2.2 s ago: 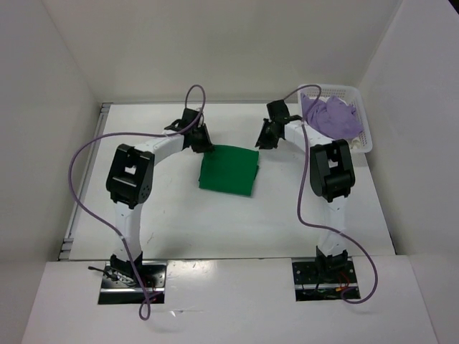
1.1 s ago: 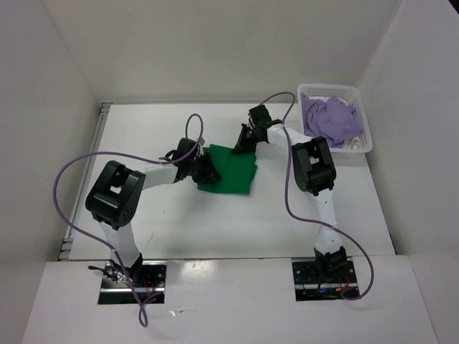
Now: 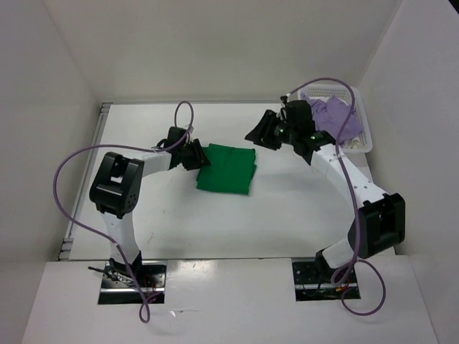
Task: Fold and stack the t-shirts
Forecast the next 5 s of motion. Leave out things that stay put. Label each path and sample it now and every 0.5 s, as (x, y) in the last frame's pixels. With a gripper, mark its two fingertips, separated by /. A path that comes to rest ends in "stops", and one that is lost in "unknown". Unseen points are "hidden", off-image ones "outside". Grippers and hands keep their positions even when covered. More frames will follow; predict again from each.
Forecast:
folded green t-shirt: (227, 169) (223, 153) (147, 131) (133, 135) stops
purple t-shirt: (330, 121) (330, 121) (330, 121) (330, 121) (330, 121) (330, 121) (330, 121) (329, 121) (328, 121) (317, 129) (274, 172)
robot's left gripper: (203, 166)/(210, 164) (209, 140)/(209, 140) (118, 129)/(120, 127) (102, 153)/(108, 143) (120, 140)/(121, 138) (182, 157)/(185, 156) (200, 165)/(203, 165) (200, 166)/(205, 165) (197, 166)/(208, 165) (187, 154)/(203, 149) (162, 147)/(176, 137)
robot's right gripper: (247, 137)/(254, 141) (253, 151)/(260, 155) (253, 160)/(260, 164) (252, 163)/(259, 167) (261, 151)/(261, 151) (335, 130)/(335, 131) (340, 130)/(348, 140) (336, 136)/(341, 143) (336, 133)/(336, 133) (321, 45)/(321, 45) (309, 29)/(309, 29)

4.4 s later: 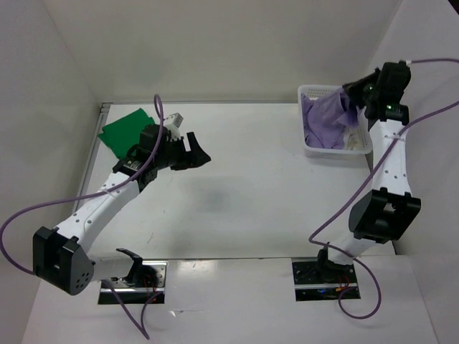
purple t-shirt: (328, 118) (285, 162) (241, 205) (232, 212) (235, 205) (235, 197) (227, 172) (223, 154) stops
robot's left gripper: (193, 160)/(209, 158) (172, 149)/(187, 141) (154, 144)/(169, 134) (170, 150)/(186, 143) (191, 200)/(207, 198) (211, 202)/(212, 201) (201, 133)/(218, 129) (150, 172)/(158, 162) (148, 189)/(152, 177) (151, 196)/(155, 186) (160, 189)/(160, 189)
robot's right gripper: (344, 86)/(344, 86) (299, 16)/(299, 16) (243, 88)/(243, 88) (245, 99)/(248, 102) (270, 156)/(270, 156) (277, 200)/(283, 207) (276, 202)/(283, 210) (267, 188)/(273, 195) (259, 179)/(264, 185) (255, 179)/(258, 182) (255, 180)/(255, 180)

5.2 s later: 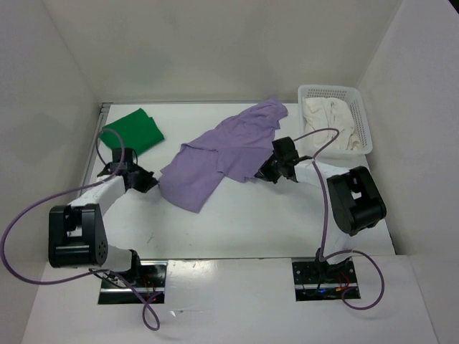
purple t-shirt: (223, 153) (223, 156) (223, 159) (219, 144) (208, 93) (216, 123) (220, 148) (220, 150) (219, 146) (217, 142) (217, 142)
robot's left gripper: (157, 181)/(157, 181) (122, 89)/(122, 89) (74, 46)/(74, 46) (120, 83)/(120, 83) (91, 39)/(91, 39) (127, 127)/(127, 127) (139, 181)/(139, 181) (135, 178)/(135, 178) (137, 169)/(137, 169) (137, 161)/(137, 161) (127, 159)/(141, 147)
robot's right gripper: (256, 175)/(256, 175) (286, 70)/(286, 70) (388, 2)/(388, 2) (276, 44)/(276, 44) (311, 0)/(311, 0) (294, 115)/(294, 115) (290, 193)/(290, 193) (292, 190)/(292, 190) (284, 142)/(284, 142) (278, 116)/(278, 116) (275, 110)/(279, 114)

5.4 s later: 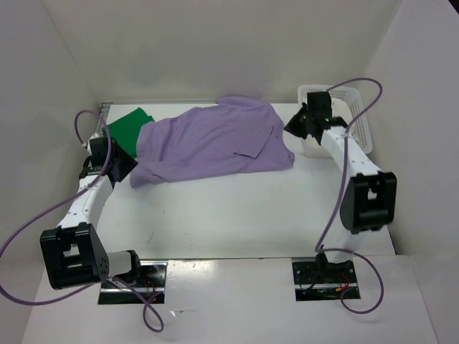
purple t-shirt: (217, 142) (217, 142) (217, 142) (217, 142) (217, 144) (220, 153) (223, 164) stops
robot's left gripper: (128, 170)/(136, 162) (140, 188)/(145, 181) (144, 182)/(146, 179) (143, 177)/(143, 177) (141, 179)/(141, 179) (137, 183)/(137, 183) (134, 199)/(151, 184) (141, 151)/(141, 151) (140, 151)/(140, 151) (131, 143)/(131, 143) (133, 150)/(133, 150)
robot's right gripper: (285, 128)/(285, 128) (283, 160)/(288, 166) (281, 162)/(285, 168) (275, 160)/(279, 165) (279, 172)/(279, 172) (292, 188)/(292, 188) (295, 197)/(297, 200) (288, 186)/(288, 186) stops

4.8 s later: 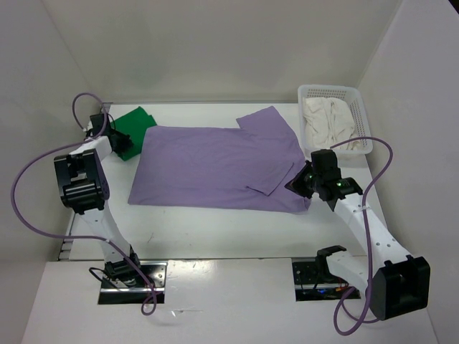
folded green t-shirt: (131, 133) (131, 130) (131, 125) stops
robot's left gripper: (131, 144)/(131, 144) (130, 145)/(131, 145) (120, 137)/(126, 127) (137, 177)/(146, 169) (136, 190)/(144, 184) (136, 182)/(139, 179) (136, 186)/(142, 182) (139, 184)/(139, 184) (135, 173)/(135, 173) (138, 177)/(138, 177) (138, 171)/(138, 171)
robot's right gripper: (286, 185)/(286, 185) (286, 185)/(286, 185) (286, 186)/(286, 186) (282, 188)/(283, 188) (273, 190)/(276, 193) (268, 189)/(272, 192) (267, 189)/(272, 193) (266, 189)/(271, 193) (265, 190)/(270, 194) (265, 183)/(265, 183) (258, 157)/(258, 157)

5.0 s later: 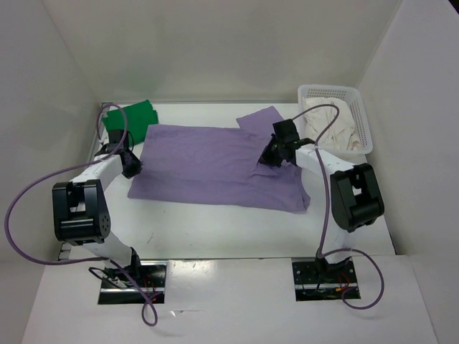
robot's left gripper: (138, 171)/(138, 171) (136, 169)/(138, 167) (149, 164)/(153, 161) (171, 175)/(174, 173) (177, 182)/(180, 180) (176, 182)/(180, 180) (176, 182)/(179, 179) (176, 182)/(179, 180) (176, 182)/(180, 180) (173, 184)/(176, 182) (169, 185)/(173, 183)
robot's right gripper: (259, 161)/(259, 161) (254, 152)/(255, 153) (267, 161)/(267, 161) (280, 167)/(287, 172) (278, 166)/(283, 169) (277, 156)/(282, 159) (282, 165)/(287, 168) (281, 163)/(281, 163) (277, 148)/(277, 148) (278, 146)/(278, 146) (274, 137)/(280, 141)

